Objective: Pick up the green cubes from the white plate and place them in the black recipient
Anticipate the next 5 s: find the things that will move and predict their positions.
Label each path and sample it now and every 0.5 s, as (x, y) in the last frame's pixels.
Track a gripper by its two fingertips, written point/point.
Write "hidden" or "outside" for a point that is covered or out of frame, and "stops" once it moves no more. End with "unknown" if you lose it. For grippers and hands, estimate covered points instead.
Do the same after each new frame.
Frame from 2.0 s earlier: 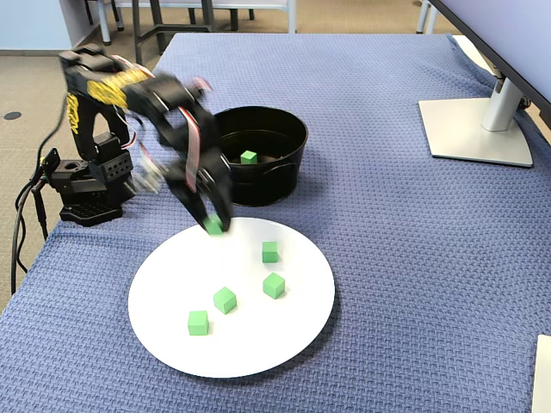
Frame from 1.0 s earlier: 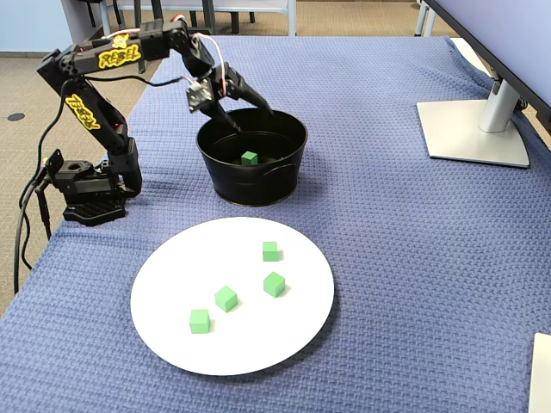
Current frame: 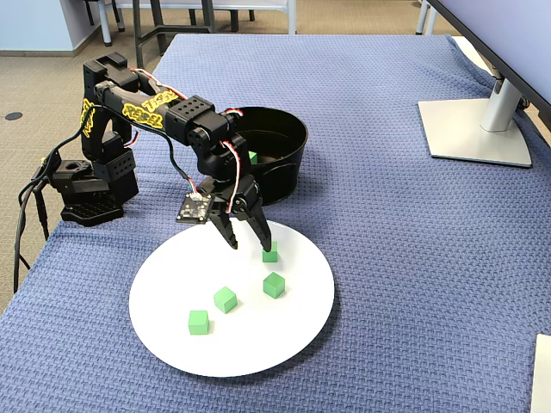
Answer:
green cube: (269, 252) (269, 252) (269, 252) (269, 252) (264, 247) (255, 235) (249, 145) (266, 136) (281, 156) (284, 160) (284, 160)
gripper: (241, 251)/(259, 252) (253, 253)/(272, 254) (257, 255)/(273, 257) (263, 257)/(274, 258) (263, 257)/(268, 257) (258, 250)/(261, 251) (239, 138)/(242, 137) (262, 136)/(276, 128) (234, 167)/(238, 166) (208, 264)/(208, 264) (209, 287)/(214, 295)

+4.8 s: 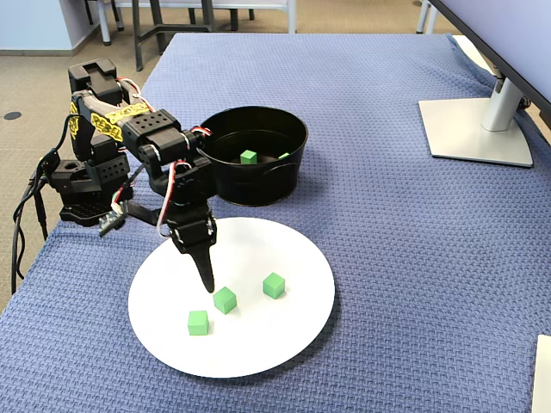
green cube: (225, 299) (225, 299) (225, 299) (225, 299) (225, 300) (220, 293) (211, 207) (233, 142) (255, 135) (260, 149) (263, 154)
gripper: (209, 281)/(211, 286) (221, 286)/(231, 296) (225, 289)/(237, 297) (225, 296)/(235, 304) (223, 298)/(230, 304) (220, 300)/(222, 302) (205, 211)/(207, 211) (249, 136)/(251, 135) (252, 128)/(274, 116) (207, 230)/(217, 235) (191, 285)/(205, 292)

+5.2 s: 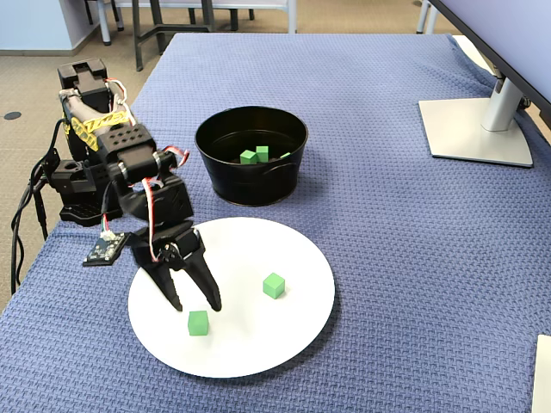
green cube: (198, 323) (198, 323) (198, 323) (189, 278) (179, 234) (227, 122) (241, 126) (245, 155) stops
green cube: (249, 159) (249, 159) (249, 159) (249, 159) (249, 159) (249, 159) (248, 161) (244, 169) (244, 169) (244, 169) hidden
gripper: (186, 314)/(209, 313) (184, 334)/(214, 325) (185, 336)/(202, 331) (187, 334)/(190, 333) (177, 250)/(179, 250) (231, 127)/(233, 125) (237, 121)/(256, 107) (224, 181)/(238, 175) (222, 270)/(231, 275) (235, 273)/(243, 281) (252, 278)/(261, 286)

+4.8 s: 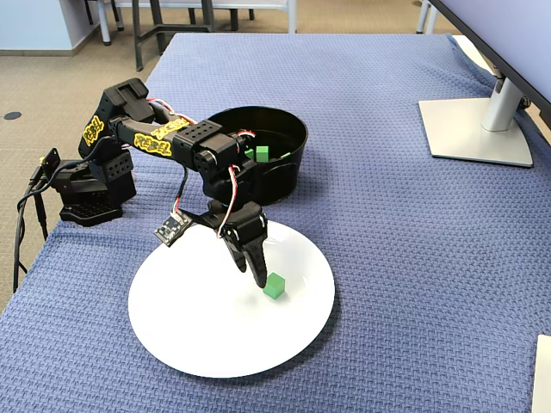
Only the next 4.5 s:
green cube: (274, 285) (274, 285) (273, 286) (256, 261) (238, 236) (225, 216) hidden hidden hidden hidden
gripper: (247, 275)/(257, 282) (258, 283)/(267, 290) (266, 286)/(277, 292) (272, 287)/(279, 289) (270, 284)/(272, 285) (220, 190)/(222, 189) (242, 115)/(244, 113) (230, 126)/(244, 112) (184, 179)/(184, 179) (183, 180)/(183, 180)

